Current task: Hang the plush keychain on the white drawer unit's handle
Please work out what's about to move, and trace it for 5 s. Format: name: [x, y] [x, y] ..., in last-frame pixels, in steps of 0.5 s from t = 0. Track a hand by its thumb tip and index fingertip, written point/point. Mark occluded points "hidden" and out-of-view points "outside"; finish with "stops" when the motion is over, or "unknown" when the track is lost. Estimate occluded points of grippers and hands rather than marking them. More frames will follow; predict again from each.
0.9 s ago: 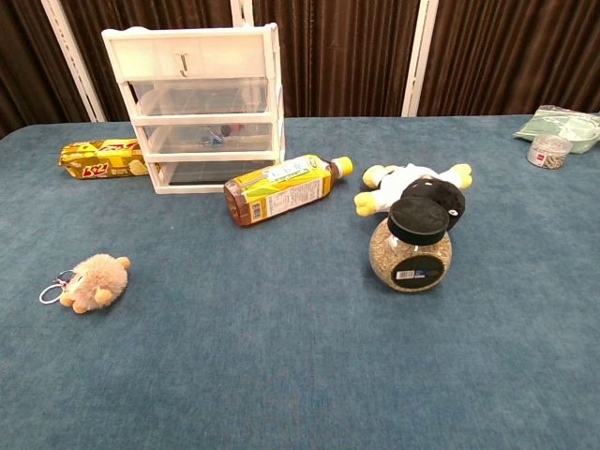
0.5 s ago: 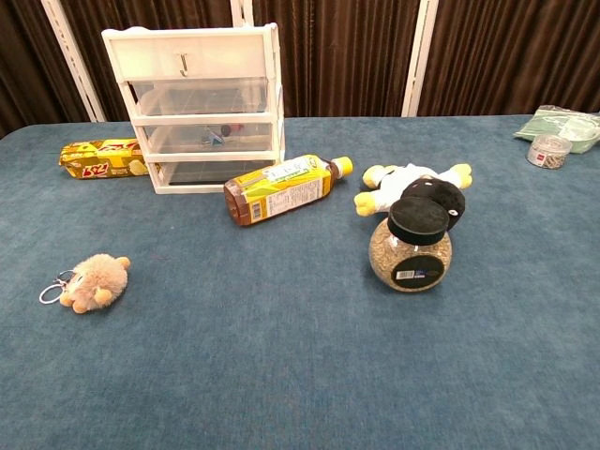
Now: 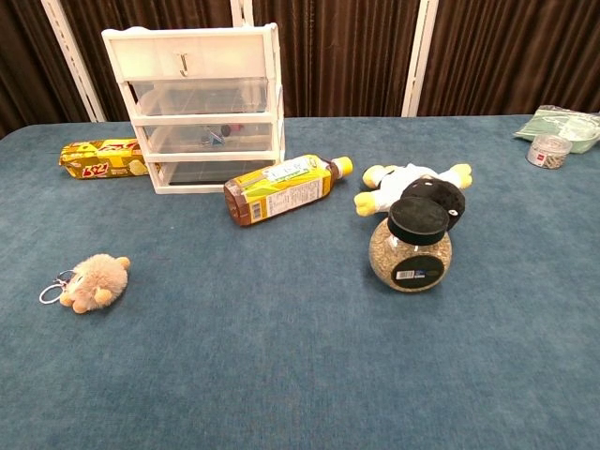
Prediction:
tan plush keychain: [93, 283] [93, 283] [93, 283] [93, 283] [93, 283] [93, 283] [103, 273] [140, 220] [173, 171] [178, 145] [187, 135]
white five-fingered robot hand: outside outside outside [39, 283]/[45, 262] [52, 289]/[56, 272] [60, 290]/[62, 278] [70, 272]/[73, 262] [109, 191]/[113, 182] [147, 125]/[152, 117] [175, 93]/[179, 85] [182, 86]/[186, 77]

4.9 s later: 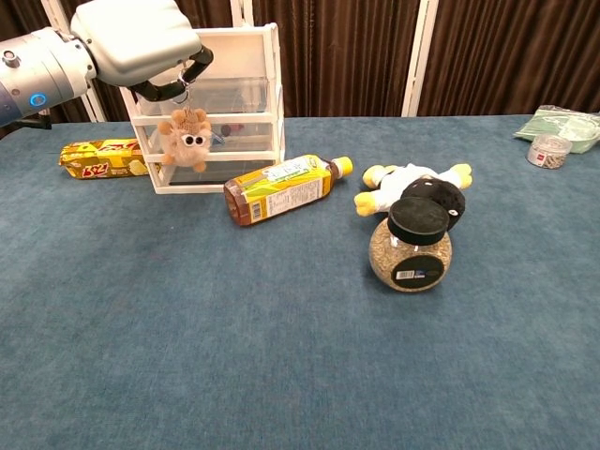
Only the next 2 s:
tan plush keychain: [187, 137] [187, 127] [195, 133] [201, 138] [197, 141]
white five-fingered robot hand: [183, 87]/[187, 79] [178, 80]/[183, 72] [167, 94]/[192, 70] [160, 100]/[205, 56] [165, 82]/[231, 6]

